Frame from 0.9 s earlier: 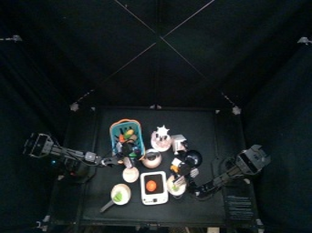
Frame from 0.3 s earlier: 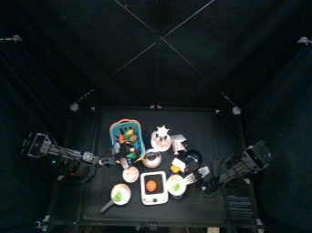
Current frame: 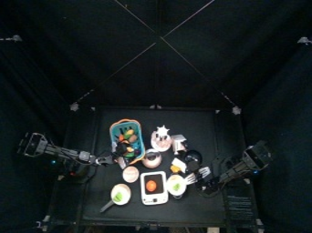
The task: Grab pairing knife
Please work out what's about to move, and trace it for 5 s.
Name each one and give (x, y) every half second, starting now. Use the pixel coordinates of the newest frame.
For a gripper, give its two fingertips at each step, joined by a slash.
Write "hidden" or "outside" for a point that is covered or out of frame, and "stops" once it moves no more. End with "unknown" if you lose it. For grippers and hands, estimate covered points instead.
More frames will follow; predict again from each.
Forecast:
robot's right gripper: (185, 171)/(194, 166) (185, 170)/(194, 165) (183, 170)/(192, 164) (183, 164)/(192, 159) (179, 152)/(189, 148) (178, 145)/(188, 143) (182, 148)/(190, 142) (183, 152)/(189, 143) (182, 152)/(187, 143) (181, 150)/(186, 141) (185, 151)/(190, 142)

